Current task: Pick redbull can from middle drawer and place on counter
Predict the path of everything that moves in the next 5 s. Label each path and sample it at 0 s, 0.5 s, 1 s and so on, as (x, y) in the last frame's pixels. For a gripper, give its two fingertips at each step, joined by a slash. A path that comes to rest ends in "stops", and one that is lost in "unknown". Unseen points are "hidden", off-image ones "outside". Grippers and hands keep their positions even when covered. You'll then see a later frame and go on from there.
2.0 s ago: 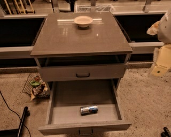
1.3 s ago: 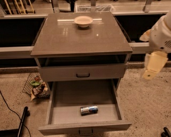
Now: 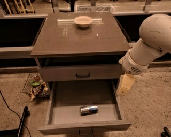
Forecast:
robot gripper with yellow fingers: (119, 96)/(119, 62) (115, 99)/(114, 67) (111, 103)/(108, 73) (107, 105)/(104, 76) (105, 108)/(100, 81) (102, 113)/(96, 87) (99, 115)/(93, 90) (98, 116)/(92, 92) (96, 116)/(91, 92) (95, 117)/(90, 94) (93, 119)/(89, 96)

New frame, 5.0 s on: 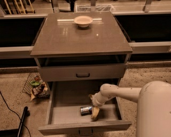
silver and blue Red Bull can: (89, 110) (89, 109) (90, 107) (93, 104) (94, 101) (94, 98) (95, 94) (96, 89) (96, 83) (98, 71) (98, 64)
robot gripper with yellow fingers: (93, 119)/(89, 96) (90, 115)/(88, 101) (89, 111)/(88, 102) (92, 109)/(91, 99) (94, 106)/(92, 96) (95, 102)/(92, 92) (96, 99)/(93, 89) (97, 94)/(94, 83) (98, 88)/(95, 77) (100, 76)/(96, 65) (100, 69)/(96, 58)

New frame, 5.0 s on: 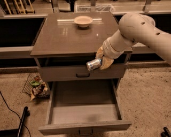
silver and blue Red Bull can: (98, 64) (95, 54) (92, 44) (89, 36) (83, 32) (78, 32) (73, 32) (71, 31) (69, 31) (68, 29) (66, 31)
robot gripper with yellow fingers: (100, 69)/(96, 58) (97, 59)/(93, 48) (94, 49)/(91, 38) (89, 42)/(87, 30) (83, 38)/(81, 27) (77, 38)/(77, 27) (73, 37)/(73, 27) (70, 37)/(70, 26) (68, 36)/(69, 26) (69, 35)/(70, 21) (72, 39)/(75, 14)

